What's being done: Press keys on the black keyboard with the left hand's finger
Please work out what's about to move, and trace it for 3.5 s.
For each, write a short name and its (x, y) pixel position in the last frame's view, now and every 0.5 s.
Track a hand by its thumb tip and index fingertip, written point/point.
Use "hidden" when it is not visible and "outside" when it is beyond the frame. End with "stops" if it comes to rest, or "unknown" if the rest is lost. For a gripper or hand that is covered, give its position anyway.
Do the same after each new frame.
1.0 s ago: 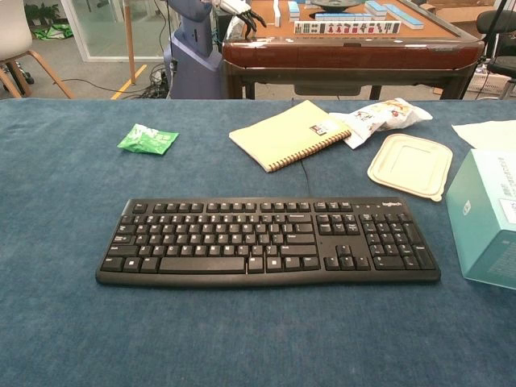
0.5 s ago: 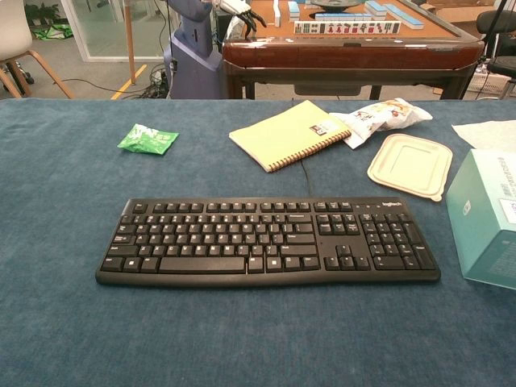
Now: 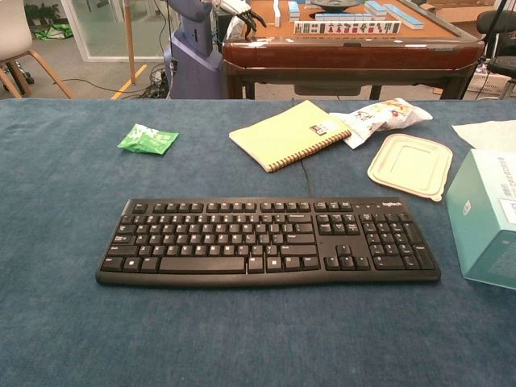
left robot hand: outside (45, 150)/(105, 137) (119, 208)/(177, 199) (139, 225)/(192, 217) (144, 235)/(193, 227) (137, 223)/(187, 213) (87, 158)/(131, 143) (0, 105)/(17, 88)

